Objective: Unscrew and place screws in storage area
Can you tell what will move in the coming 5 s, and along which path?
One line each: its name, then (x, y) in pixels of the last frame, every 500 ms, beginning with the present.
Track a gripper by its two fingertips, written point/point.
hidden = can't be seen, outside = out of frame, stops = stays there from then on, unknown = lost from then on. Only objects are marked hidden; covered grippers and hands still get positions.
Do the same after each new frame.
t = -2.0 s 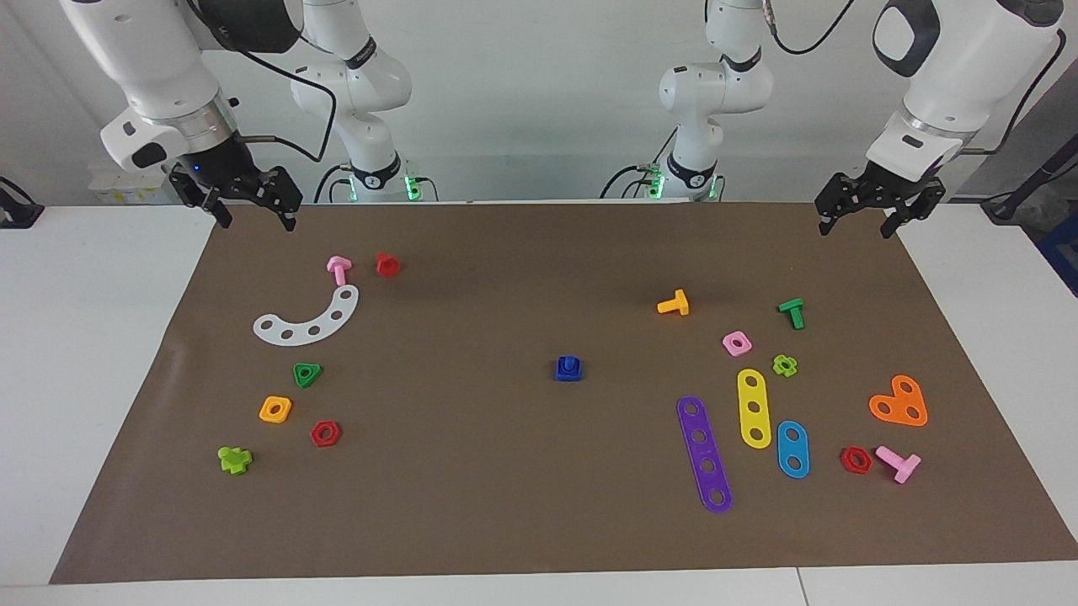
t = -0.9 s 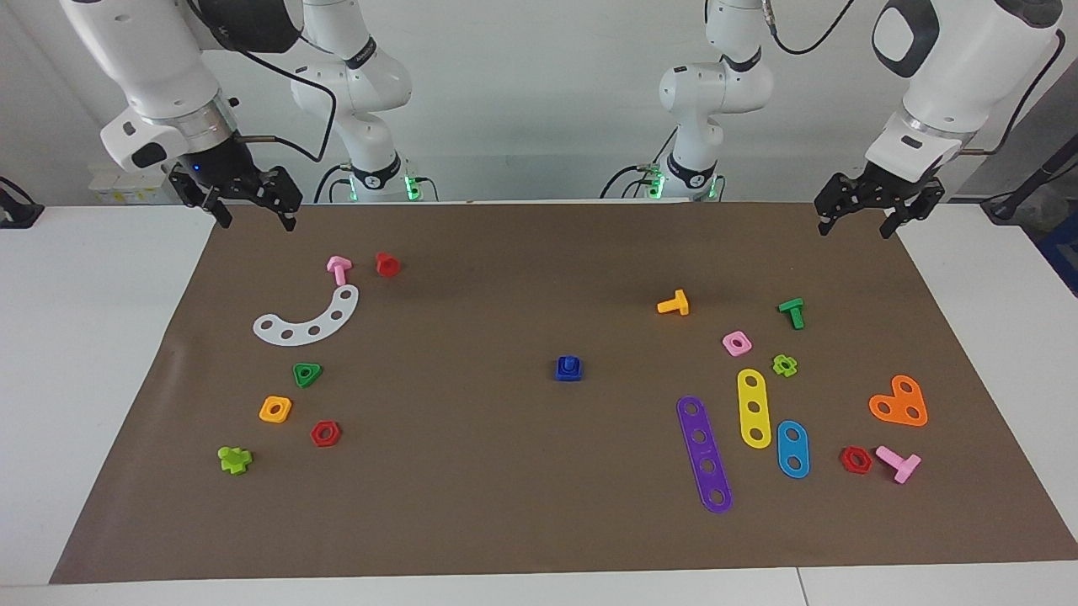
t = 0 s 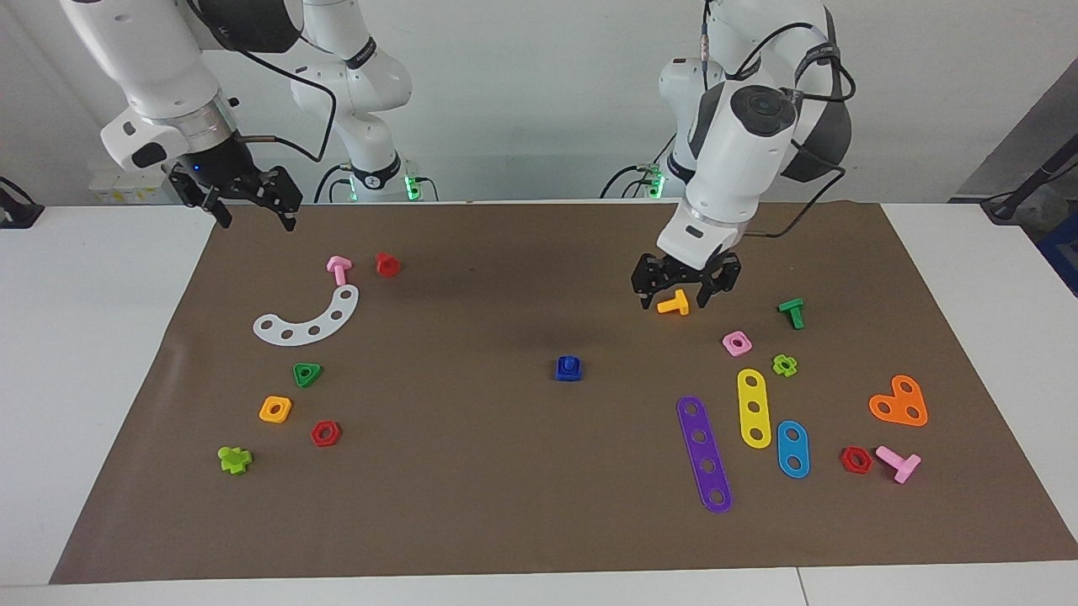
blue square nut: (569, 364) (569, 364) (569, 364) (569, 364) (569, 364) (569, 364) (571, 364) (571, 362) (571, 359) (628, 380) (693, 364)
robot's left gripper: (646, 306)/(697, 305) (582, 335)/(630, 334) (552, 367)/(597, 366) (555, 374)/(598, 375) (552, 375)/(591, 377) (552, 374)/(588, 377) (557, 375)/(583, 378) (558, 373)/(581, 376) (563, 369)/(587, 370) (646, 390)/(670, 391) (691, 370)/(714, 373)

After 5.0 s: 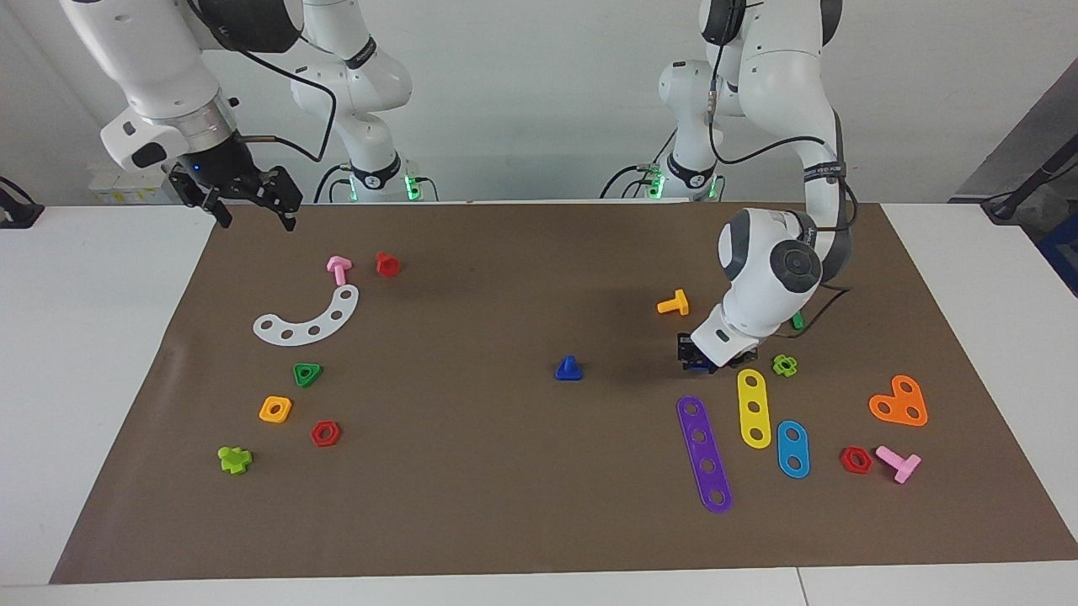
blue triangular-head screw: (569, 369) (569, 369) (569, 369) (569, 369) (569, 369) (569, 369) (569, 369) (569, 369) (565, 368) (499, 365) (385, 366)
robot's left gripper: (690, 369)/(713, 372) (679, 356)/(714, 360) (740, 353)/(787, 356) (826, 310)/(876, 314) (852, 243)/(907, 244) (825, 238)/(880, 235) (819, 243)/(872, 243) (834, 247)/(890, 245) stops
robot's right gripper: (229, 223)/(289, 226) (232, 223)/(292, 226) (277, 244)/(338, 242) (435, 312)/(490, 314) (539, 355)/(588, 357) (553, 367)/(583, 367) (558, 367)/(579, 367) (558, 367)/(578, 367) (565, 366)/(574, 366) (452, 359)/(462, 360) (337, 364)/(348, 363)

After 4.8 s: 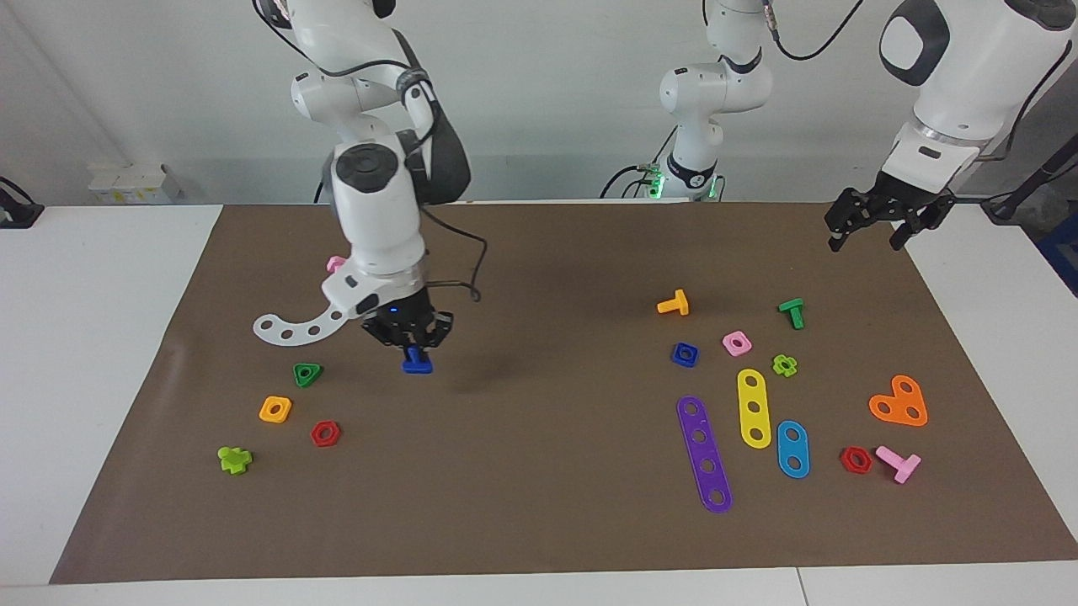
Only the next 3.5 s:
blue triangular-head screw: (418, 362) (332, 372) (341, 371) (349, 371) stops
robot's left gripper: (839, 246)/(896, 244) (839, 246)/(897, 244) (839, 246)/(897, 244) (840, 246)/(897, 244) (839, 246)/(896, 244) (825, 242)/(879, 241) stops
robot's right gripper: (359, 357)/(370, 357) (326, 368)/(336, 367) (340, 367)/(350, 366) (313, 365)/(358, 364) (236, 270)/(294, 273) (207, 206)/(266, 210) (207, 210)/(267, 212) (224, 211)/(287, 213)

